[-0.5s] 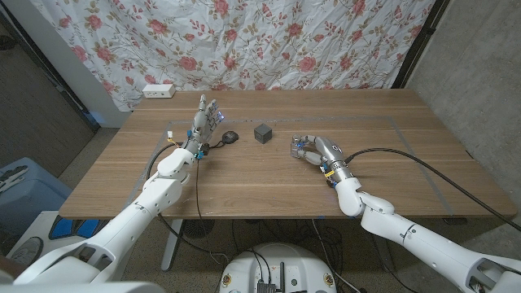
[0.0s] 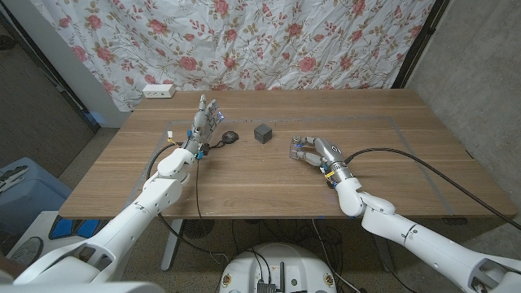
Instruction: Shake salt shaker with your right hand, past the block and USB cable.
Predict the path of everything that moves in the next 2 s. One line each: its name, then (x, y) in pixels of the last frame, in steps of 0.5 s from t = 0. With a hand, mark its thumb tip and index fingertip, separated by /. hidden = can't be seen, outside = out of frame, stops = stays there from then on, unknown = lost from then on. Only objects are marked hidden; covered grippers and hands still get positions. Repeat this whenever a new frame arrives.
right robot hand: (292, 154)/(293, 144) (291, 153)/(292, 143) (289, 150)/(293, 140) (289, 146)/(297, 132) (290, 142)/(299, 127)

